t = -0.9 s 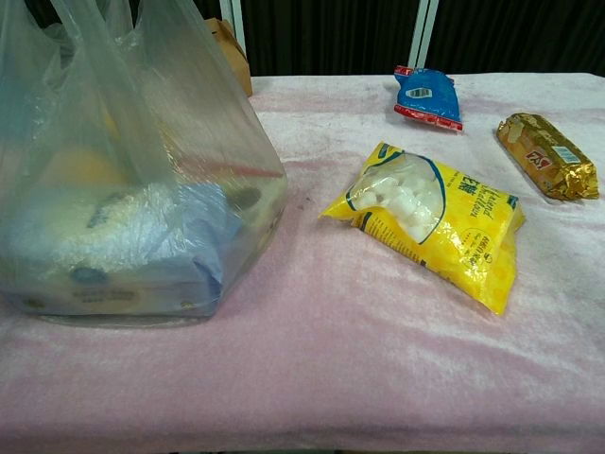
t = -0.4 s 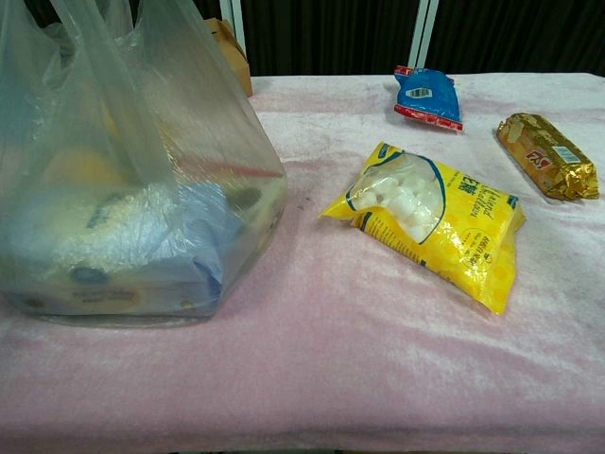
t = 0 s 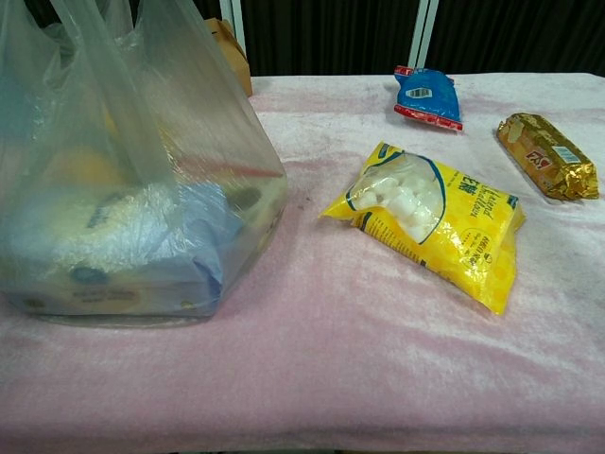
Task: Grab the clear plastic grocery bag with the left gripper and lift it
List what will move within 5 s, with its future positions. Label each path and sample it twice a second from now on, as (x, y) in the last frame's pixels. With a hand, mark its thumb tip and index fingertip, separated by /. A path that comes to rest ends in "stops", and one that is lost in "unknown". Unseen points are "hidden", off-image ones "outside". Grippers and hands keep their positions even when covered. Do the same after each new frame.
clear plastic grocery bag with groceries: (130, 170) (130, 170) (130, 170) (130, 170) (130, 170) (130, 170) (132, 170) (138, 172) (141, 170) (154, 162) (195, 140)
left five-fingered robot hand: outside outside outside outside outside (15, 12)/(112, 12) (83, 22)/(165, 19) (155, 29)/(217, 35) (182, 0)/(242, 3) outside outside

